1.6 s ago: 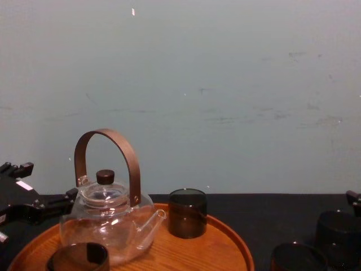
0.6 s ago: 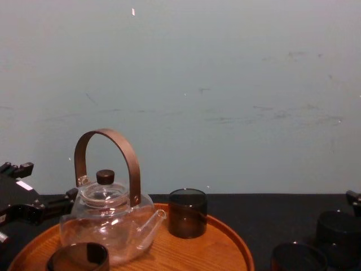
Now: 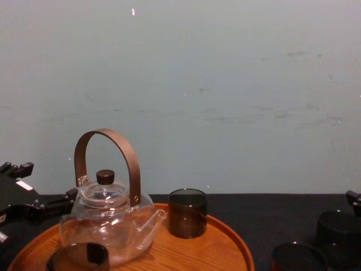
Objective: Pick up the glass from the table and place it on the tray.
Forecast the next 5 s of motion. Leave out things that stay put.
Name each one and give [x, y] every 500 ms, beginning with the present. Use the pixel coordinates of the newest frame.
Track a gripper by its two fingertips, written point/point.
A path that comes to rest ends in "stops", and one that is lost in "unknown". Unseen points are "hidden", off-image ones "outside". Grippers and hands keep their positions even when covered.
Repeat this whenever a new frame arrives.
right gripper: [349, 197]/[360, 180] [350, 196]/[360, 178] [350, 195]/[360, 177] [351, 194]/[360, 176] [343, 207]/[360, 187] [332, 230]/[360, 207] [322, 250]/[360, 223] [315, 265]/[360, 236] [306, 270]/[351, 247] [295, 270]/[339, 252] [282, 270]/[326, 253]

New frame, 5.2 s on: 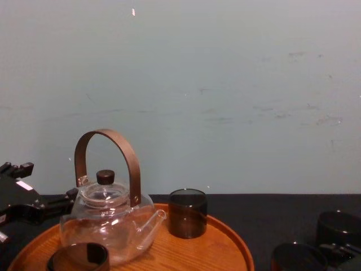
dark tinted glass: [299, 261] [299, 261] [294, 261] [294, 261] [290, 260] [267, 252] [223, 247] [196, 251] [180, 256] [170, 260] [167, 261]
right gripper: [278, 270]/[322, 253] [268, 270]/[312, 255] [262, 270]/[305, 257] [265, 270]/[303, 257] [264, 269]/[299, 253] [243, 261]/[279, 236] [197, 255]/[236, 228] [170, 259]/[211, 232] [153, 266]/[195, 241] [144, 270]/[185, 249] [140, 270]/[181, 252]

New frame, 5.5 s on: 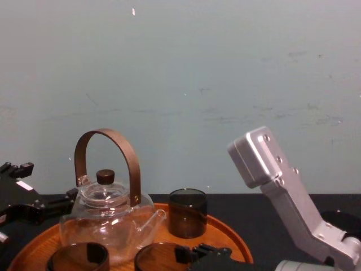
right gripper: [136, 270]/[178, 255] [133, 270]/[180, 252] [136, 270]/[183, 247] [156, 247]/[201, 215] [196, 250]/[240, 220] [237, 254]/[280, 225] [276, 253]/[318, 227] [305, 250]/[347, 228] [333, 246]/[359, 226] [354, 238]/[360, 218] [356, 229]/[360, 210]

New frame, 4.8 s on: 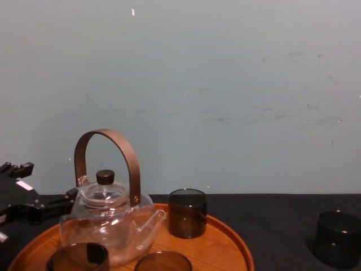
dark tinted glass: [339, 239] [339, 239] [339, 239] [339, 239] [338, 239] [337, 239] [336, 239] [325, 231] [300, 215] [249, 211] [229, 218]
right gripper: [360, 233]/[360, 212] [350, 224]/[360, 205] [337, 223]/[360, 205] [325, 225]/[360, 210] [319, 231]/[357, 217] [318, 235]/[354, 222] [317, 234]/[353, 222] [307, 227]/[342, 214] [284, 211]/[317, 196] [235, 207]/[266, 190] [214, 215]/[245, 196]

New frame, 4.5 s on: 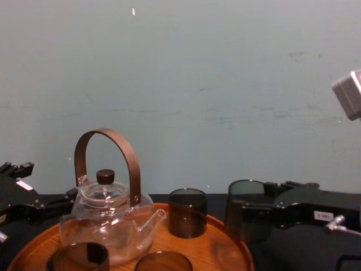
dark tinted glass: [249, 211] [229, 218] [217, 224] [217, 231] [213, 230] [208, 232] [205, 237] [205, 239] stops
right gripper: [235, 207]/[266, 190] [214, 215]/[245, 196] [200, 222]/[232, 202] [199, 229]/[231, 209] [196, 228]/[228, 209] [192, 231]/[223, 211] [189, 235]/[220, 214] [188, 238]/[220, 216] [188, 237]/[222, 216] [190, 212]/[229, 192] [231, 177]/[267, 161]

